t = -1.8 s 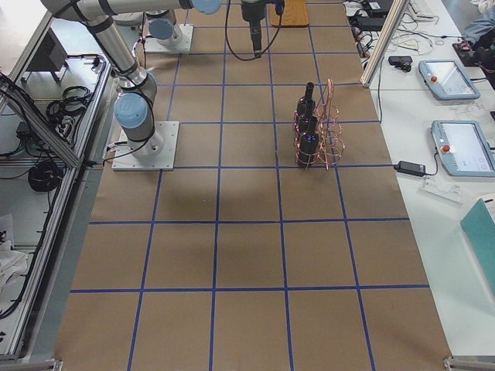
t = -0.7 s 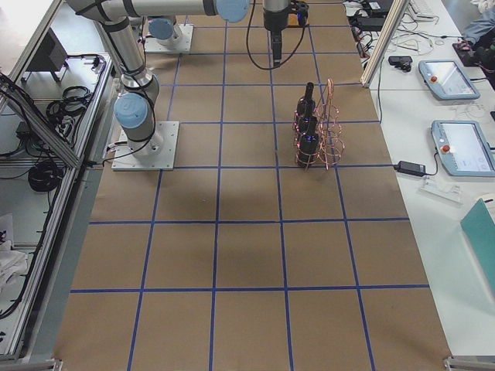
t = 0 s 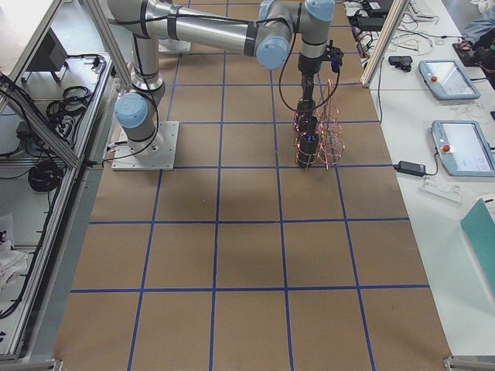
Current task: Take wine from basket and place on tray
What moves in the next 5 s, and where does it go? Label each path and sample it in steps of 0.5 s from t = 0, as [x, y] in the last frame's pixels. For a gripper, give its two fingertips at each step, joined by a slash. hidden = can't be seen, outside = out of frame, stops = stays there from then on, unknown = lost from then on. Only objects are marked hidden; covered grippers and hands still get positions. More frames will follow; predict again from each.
dark wine bottle: [308, 129] [308, 129] [308, 129] [308, 127] [310, 118] [307, 107] [283, 91] [266, 76] [258, 65] [251, 56] [246, 49]
robot's right gripper: [304, 87]/[305, 104] [306, 95]/[307, 112] [307, 101]/[309, 117] [308, 105]/[310, 117] [310, 106]/[310, 112] [310, 84]/[311, 90] [287, 65]/[287, 71] [267, 53]/[266, 58] [260, 43]/[258, 47] [249, 35]/[247, 39] [246, 31]/[244, 35]

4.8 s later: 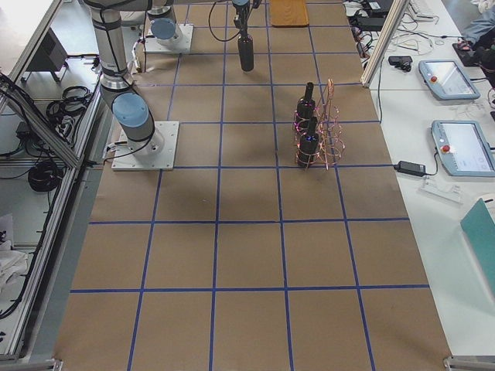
robot's left gripper: outside outside outside outside outside outside outside [250, 9]/[249, 19] [245, 18]/[243, 29] [246, 24]/[244, 33] [247, 26]/[246, 34]
robot's right gripper: [246, 32]/[243, 36] [247, 31]/[245, 35] [246, 32]/[243, 36] [248, 27]/[242, 37] [252, 18]/[247, 31] [256, 25]/[255, 38] [252, 37]/[254, 51] [248, 41]/[250, 56] [254, 40]/[255, 55] [260, 39]/[260, 54] [259, 39]/[259, 54]

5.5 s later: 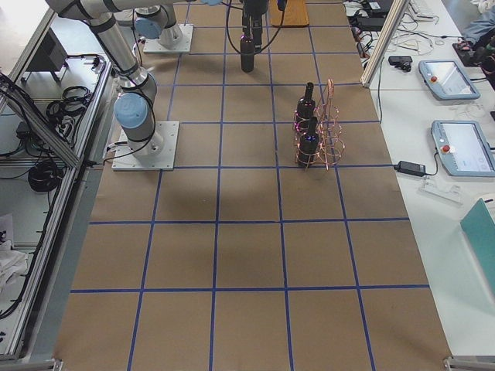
dark wine bottle: [247, 51] [255, 43] [263, 33] [273, 18] [280, 4] [285, 1] [288, 0] stops
robot's left gripper: [247, 30]/[246, 34] [249, 27]/[249, 31] [261, 10]/[261, 13] outside outside outside outside outside outside outside outside

